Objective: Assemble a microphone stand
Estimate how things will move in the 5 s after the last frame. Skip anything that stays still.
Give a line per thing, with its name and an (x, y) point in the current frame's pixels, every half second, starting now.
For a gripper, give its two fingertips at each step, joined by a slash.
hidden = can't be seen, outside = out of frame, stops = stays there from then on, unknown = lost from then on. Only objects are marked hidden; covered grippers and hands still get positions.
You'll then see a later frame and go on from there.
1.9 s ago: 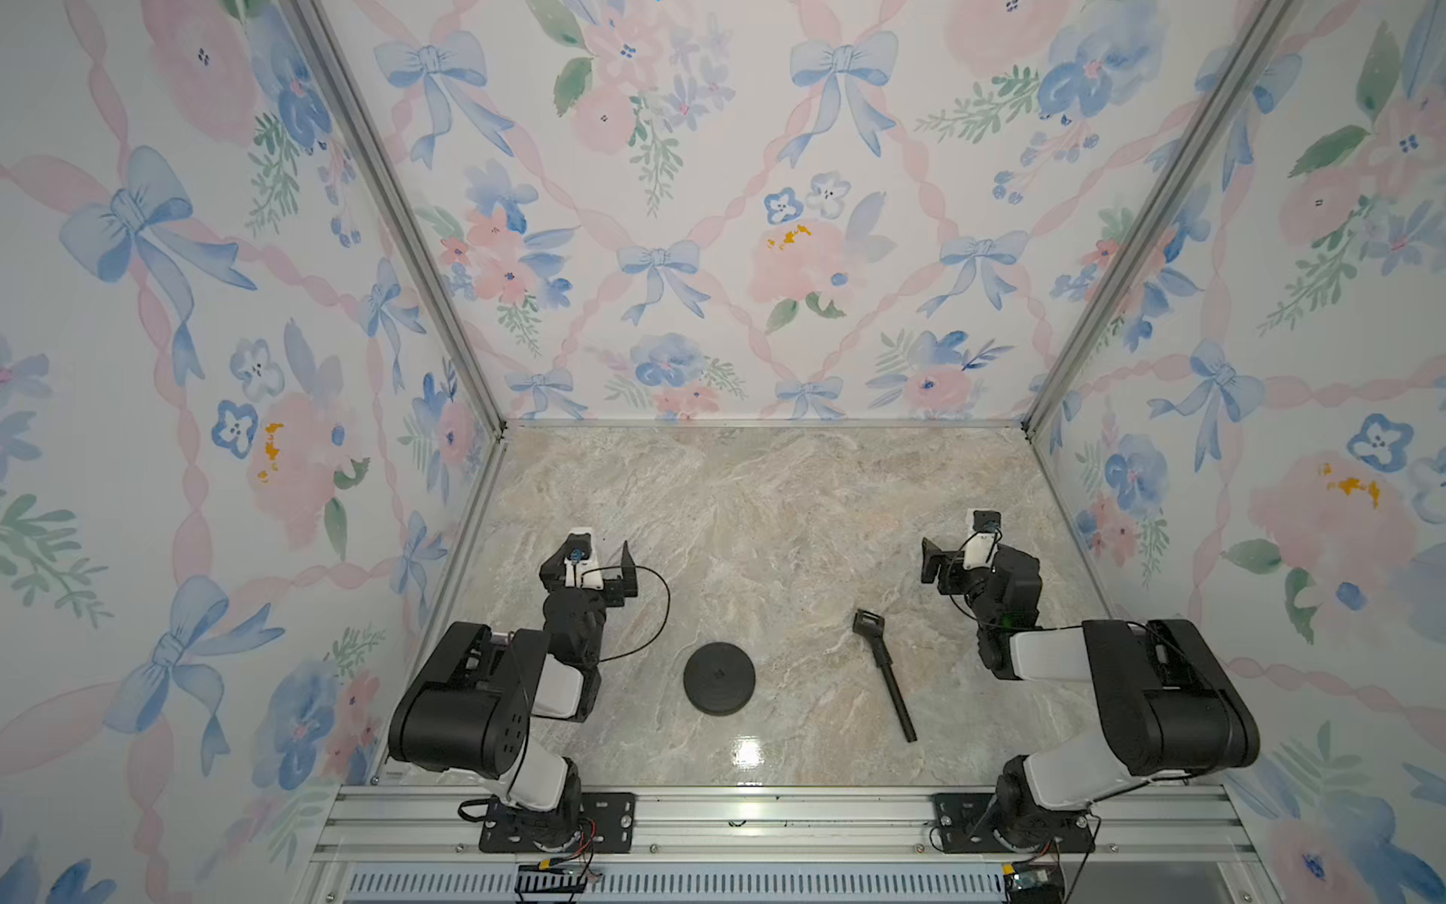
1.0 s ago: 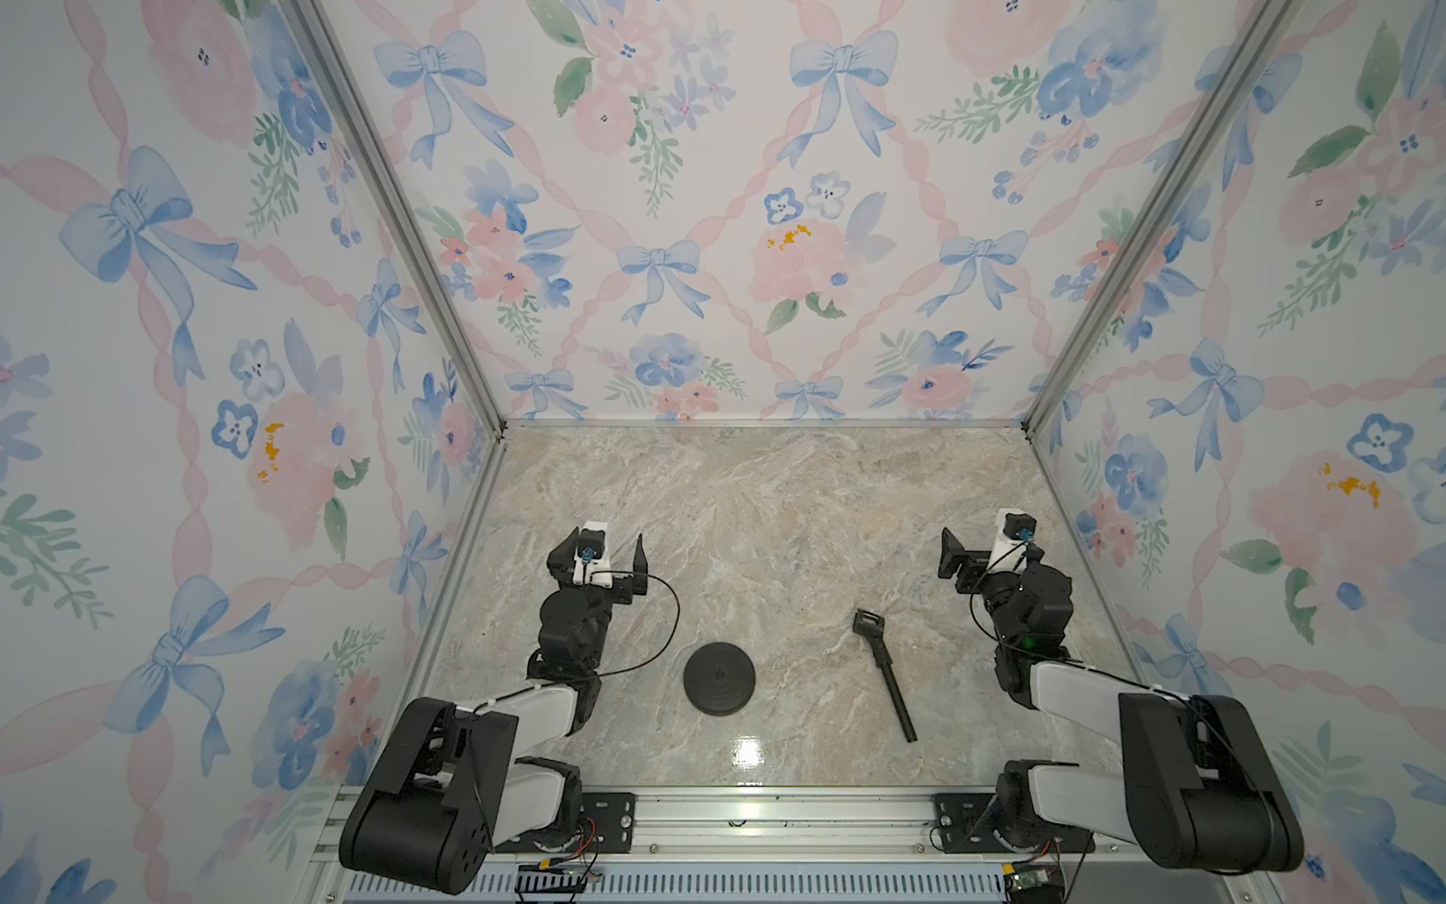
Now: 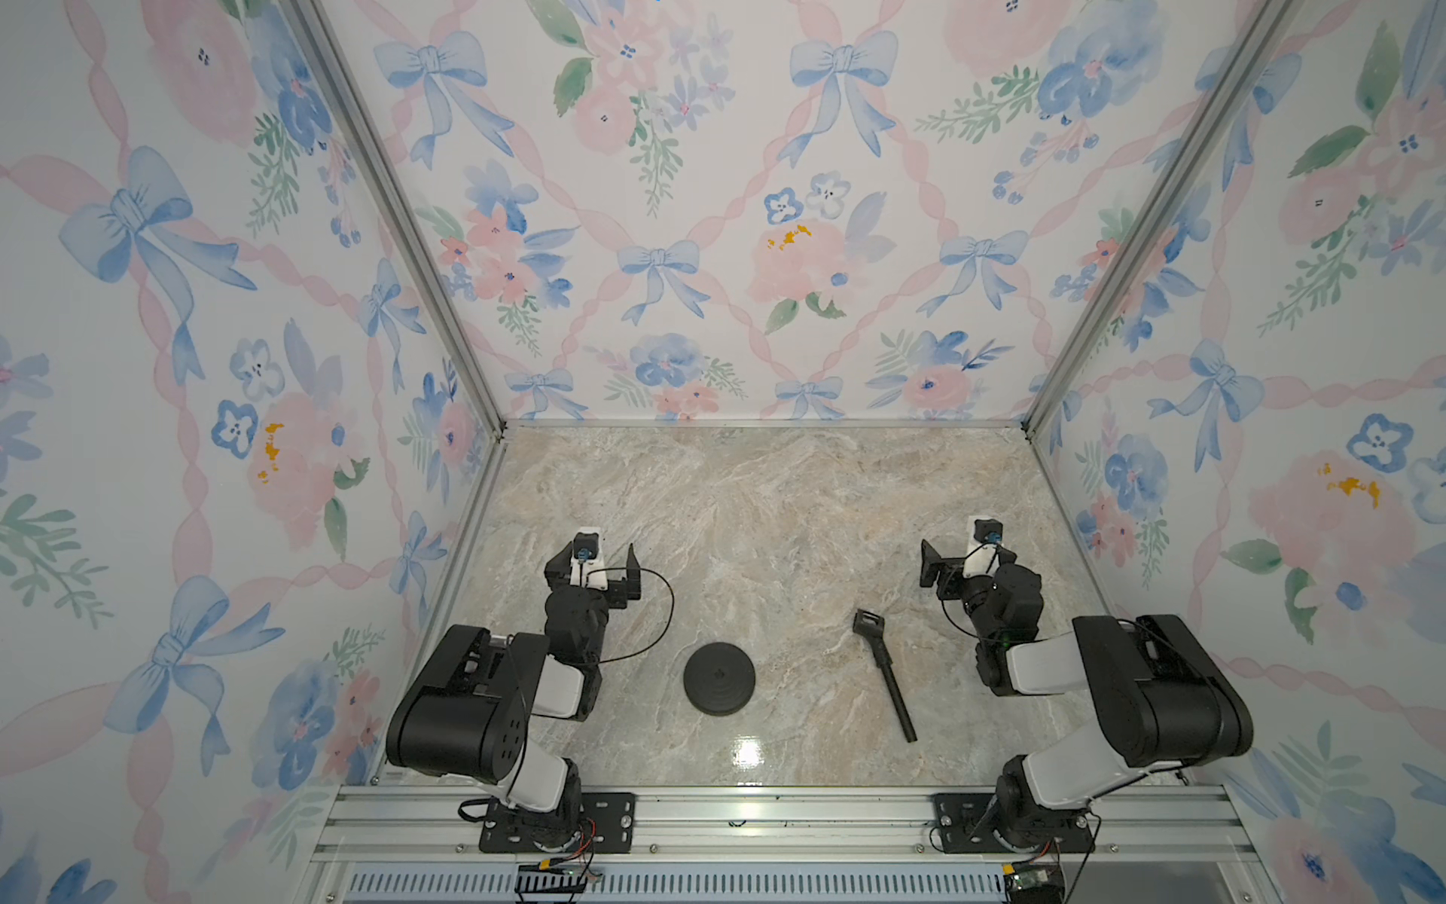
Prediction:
round black stand base: (719, 678) (719, 678) (719, 678) (719, 678) (719, 678) (719, 678) (744, 674) (752, 671) (768, 669) (783, 669) (781, 669)
robot's left gripper: (575, 544)/(632, 547) (584, 534)/(643, 539) (635, 562)/(681, 550) (697, 645)/(751, 648) (683, 665)/(739, 666) (681, 676)/(737, 677) (711, 658)/(751, 658) (708, 664)/(743, 663) (722, 650)/(742, 650) (687, 591)/(718, 584) (652, 579)/(685, 567)
robot's right gripper: (925, 541)/(979, 540) (927, 539)/(984, 537) (900, 577)/(950, 588) (872, 651)/(925, 650) (871, 664)/(904, 661) (860, 639)/(911, 635) (832, 629)/(879, 618) (832, 627)/(878, 617) (831, 623)/(878, 614) (815, 649)/(862, 641) (781, 650)/(818, 659)

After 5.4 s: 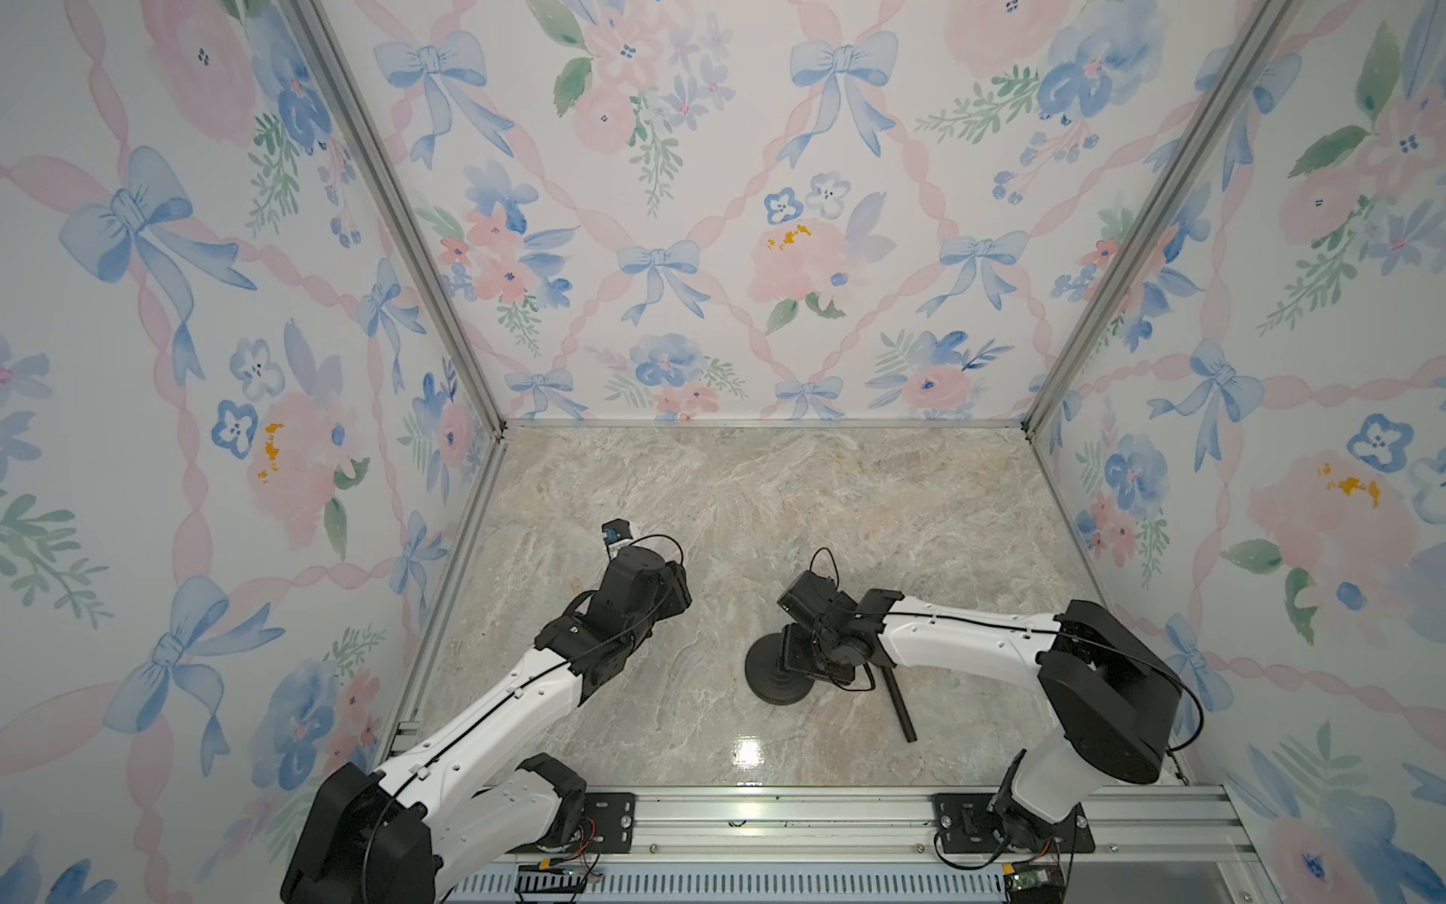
round black stand base: (780, 669) (769, 637) (759, 606) (784, 581) stops
black pole with microphone clip: (883, 669) (883, 669) (883, 669) (883, 669) (883, 669) (883, 669) (844, 583) (815, 530) (799, 531) (789, 536) (791, 539)
robot's left gripper: (648, 580)/(682, 568) (646, 581)/(680, 568) (642, 583)/(676, 569) (653, 588)/(689, 576) (682, 585)/(721, 582) (693, 584)/(732, 585) (723, 573)/(757, 581) (779, 565)/(810, 590) (798, 543)/(810, 554) (747, 529)/(790, 562) (736, 530)/(779, 561)
robot's right gripper: (779, 660)/(815, 668) (780, 656)/(813, 660) (766, 595)/(795, 600) (793, 575)/(826, 580) (872, 642)/(912, 642) (862, 653)/(889, 652) (830, 578)/(842, 576) (797, 518)/(808, 515) (793, 516)/(804, 511) (781, 519)/(791, 512) (785, 526)/(795, 519)

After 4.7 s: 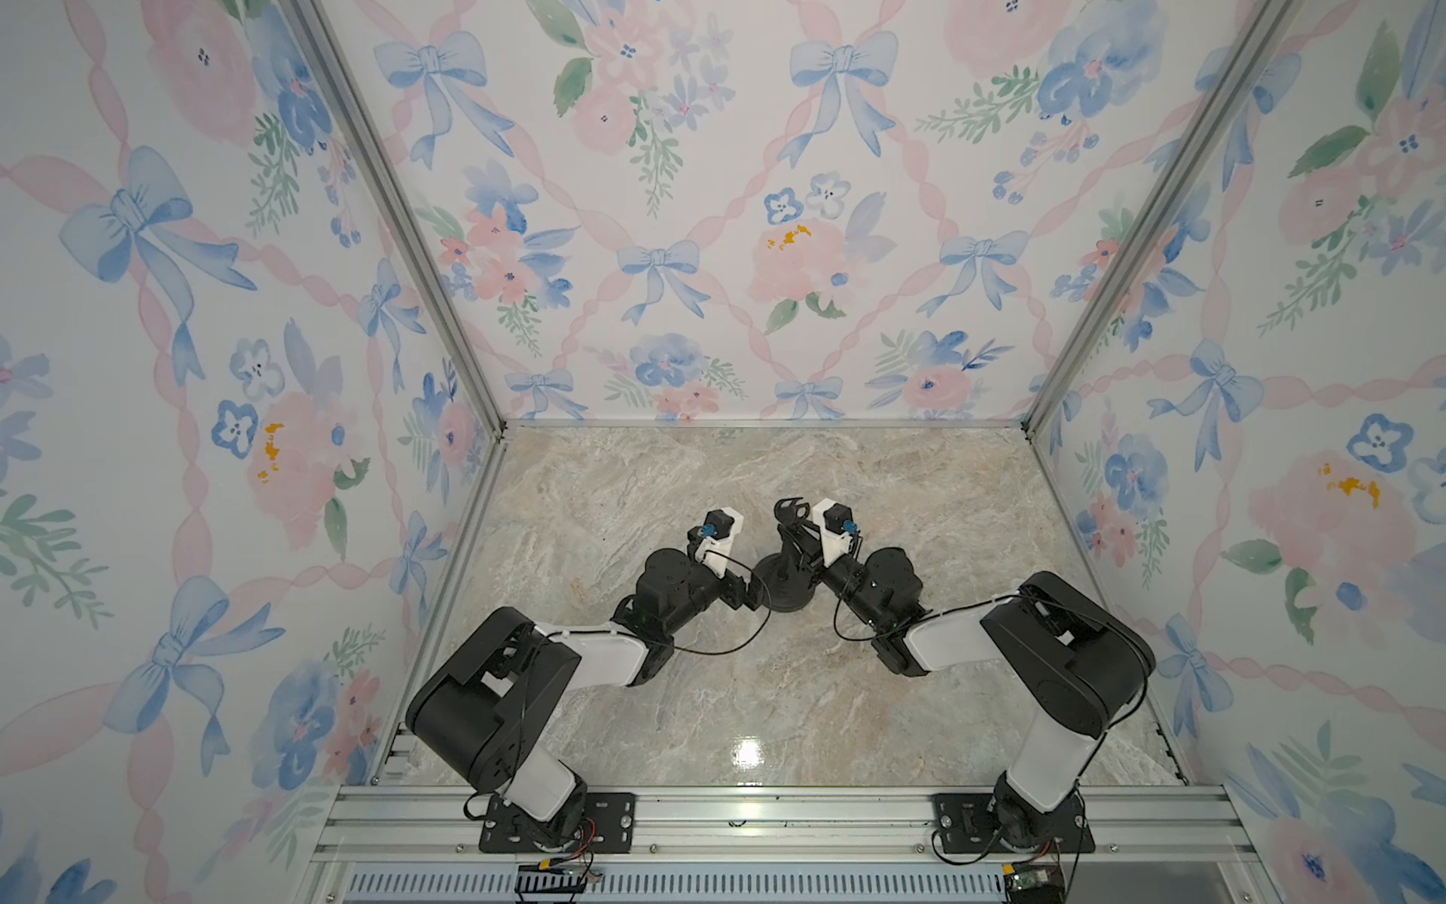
robot's left gripper: (737, 527)/(781, 559) (737, 530)/(779, 561) (748, 537)/(785, 572) (745, 537)/(783, 573) (746, 537)/(783, 573) (746, 537)/(783, 573) (747, 537)/(784, 573) (748, 538)/(784, 574) (758, 548)/(790, 586) (767, 550)/(794, 582) (774, 533)/(798, 557)

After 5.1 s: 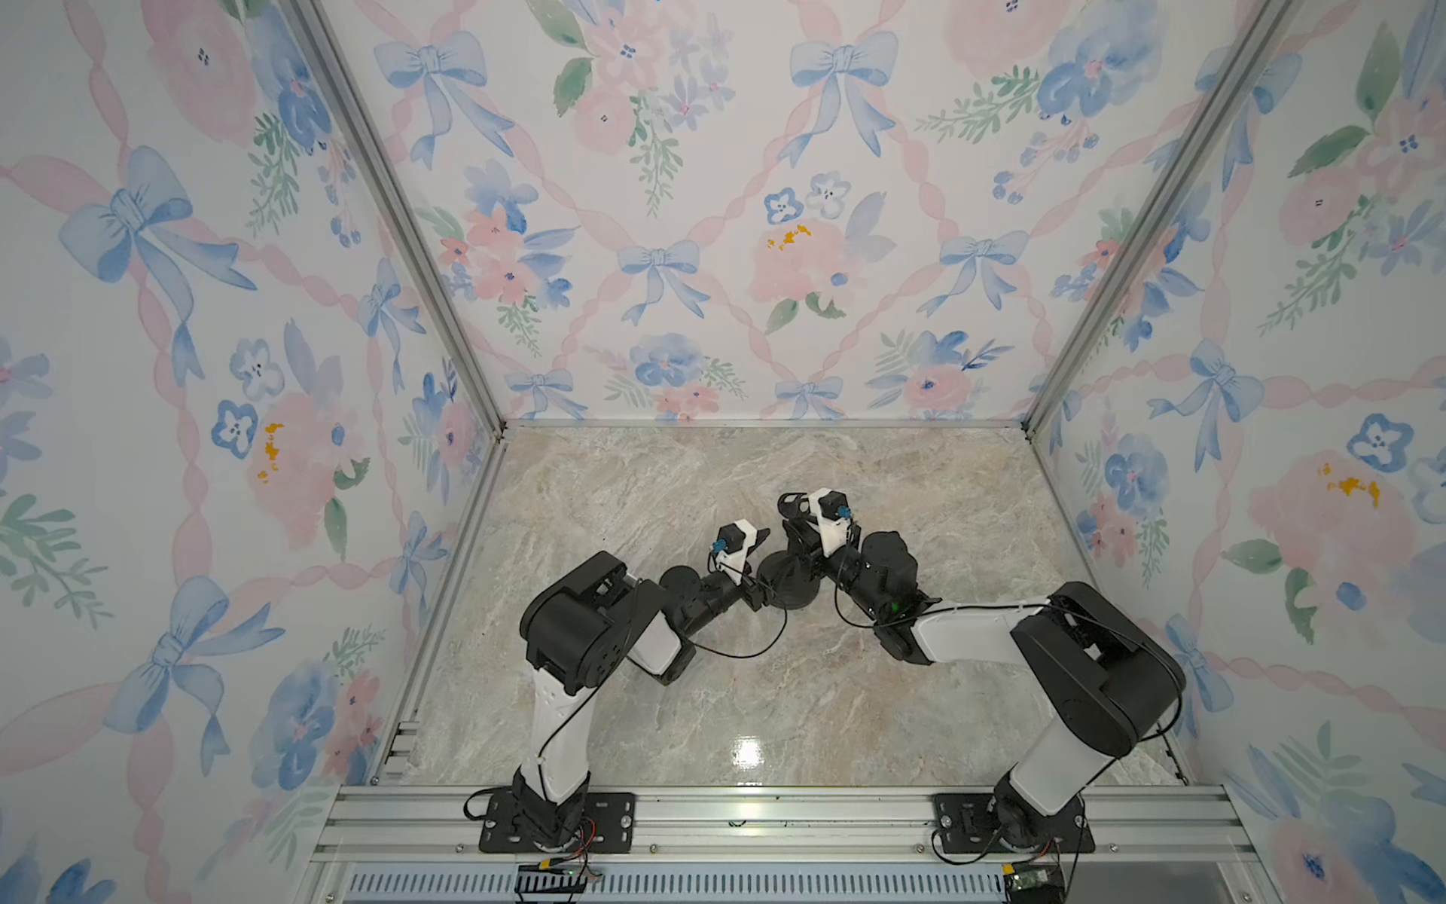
robot's left gripper: (773, 534)/(798, 559) (778, 548)/(809, 574) (764, 547)/(795, 569) (772, 512)/(795, 541) (779, 512)/(793, 546) (771, 541)/(782, 575) (781, 528)/(793, 563) (785, 531)/(803, 561) (780, 551)/(800, 575) (781, 540)/(799, 557) (800, 547)/(806, 554)

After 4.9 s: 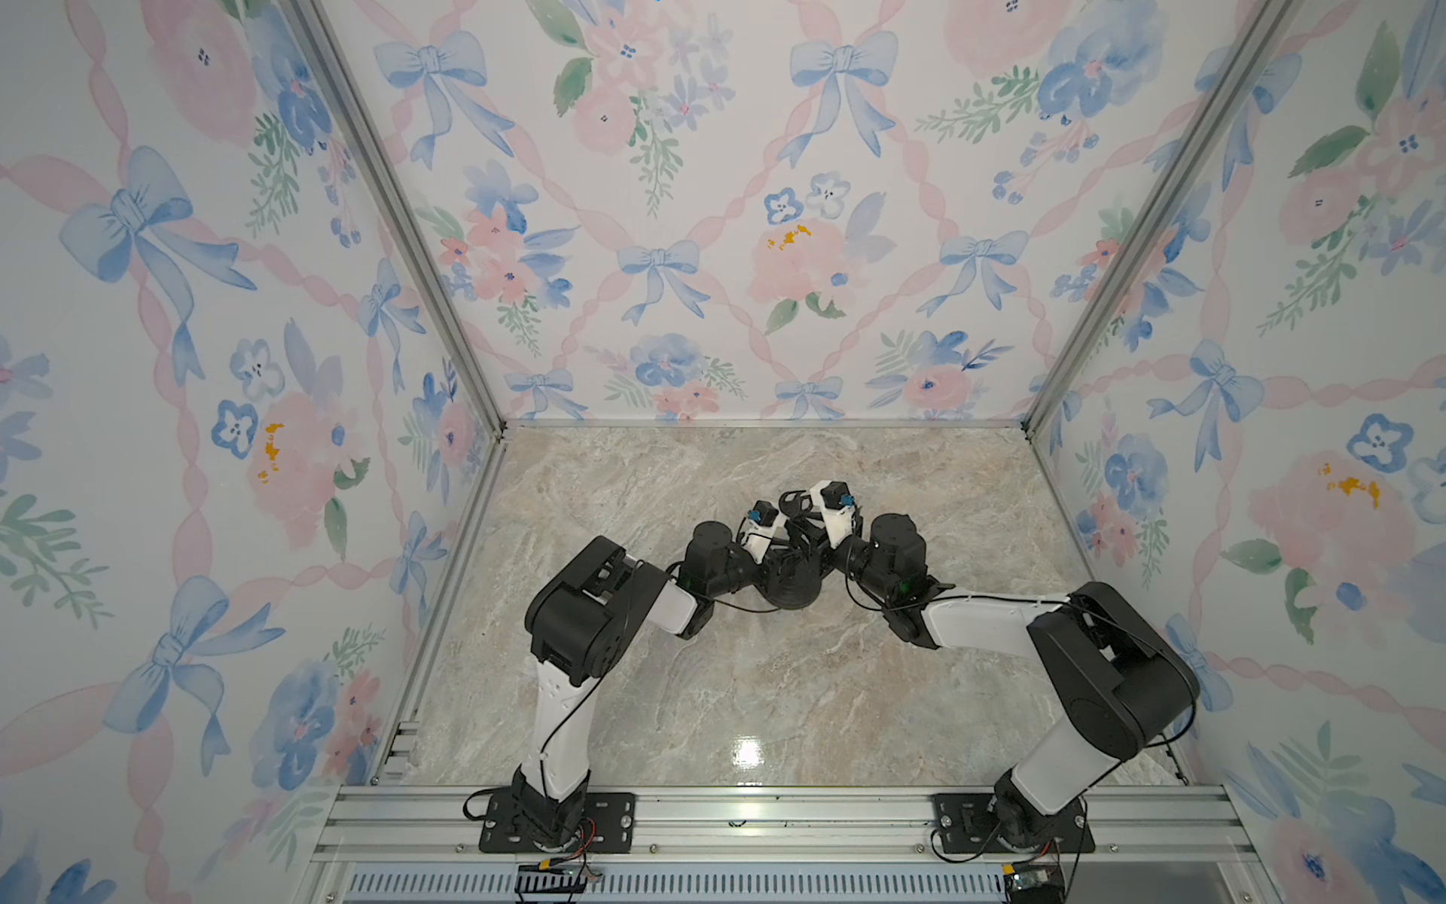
robot's right gripper: (786, 524)/(795, 517) (791, 536)/(803, 527) (841, 554)/(861, 533) (826, 533)/(827, 497) (810, 536)/(806, 509) (805, 527)/(804, 520) (794, 533)/(796, 529) (793, 539)/(803, 521) (821, 573)/(833, 552) (816, 531)/(820, 509) (815, 550)/(814, 526)

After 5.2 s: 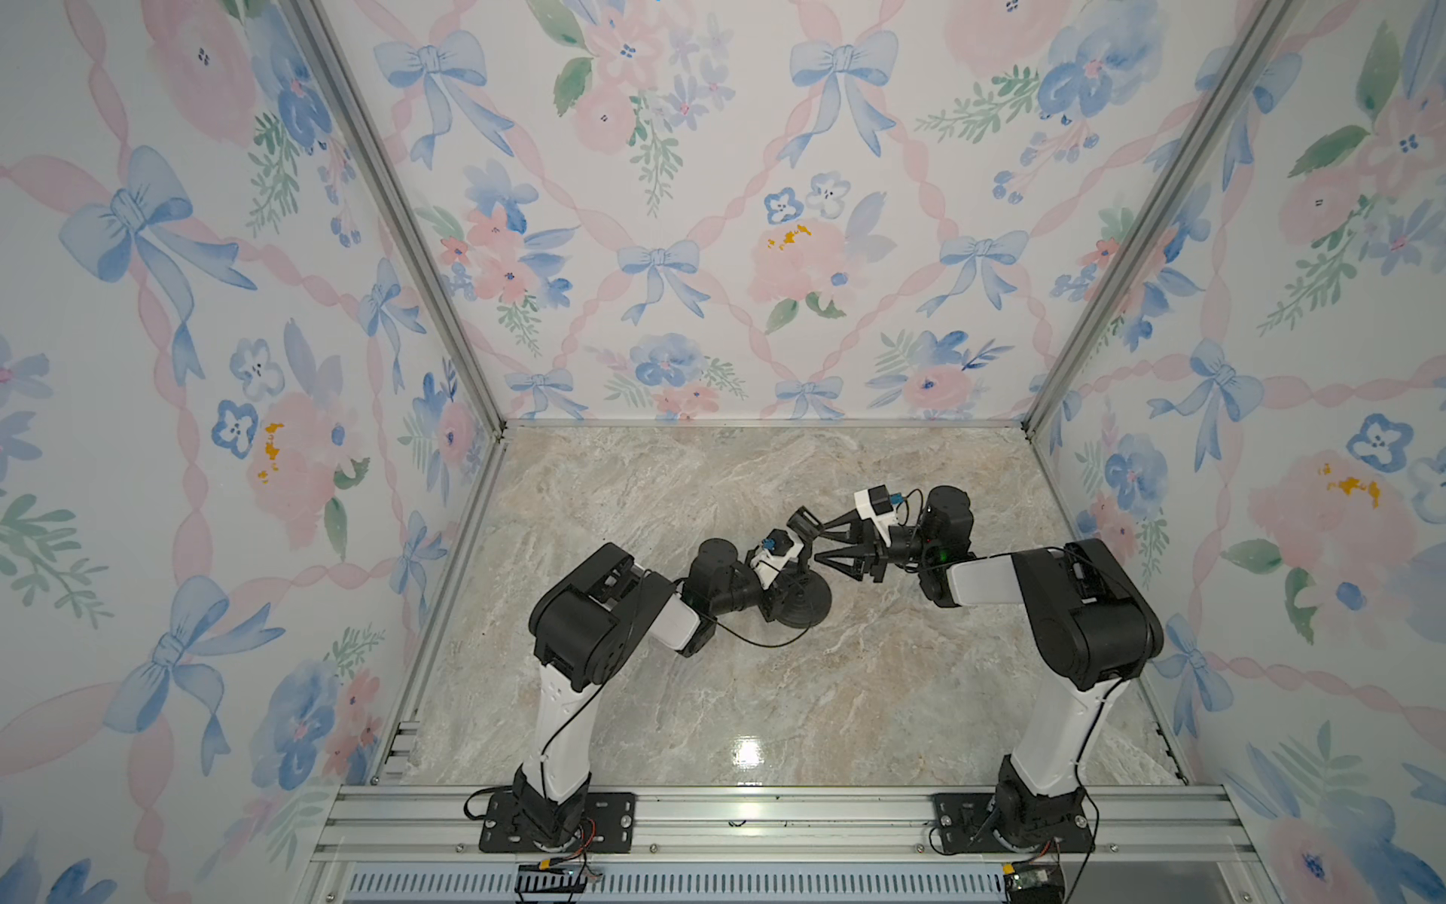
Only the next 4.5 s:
robot's right gripper: (815, 556)/(813, 532) (801, 551)/(799, 534) (801, 545)/(805, 535) (802, 547)/(812, 542) (810, 581)/(820, 574) (817, 553)/(826, 528) (804, 574)/(804, 554) (798, 575)/(801, 562) stops

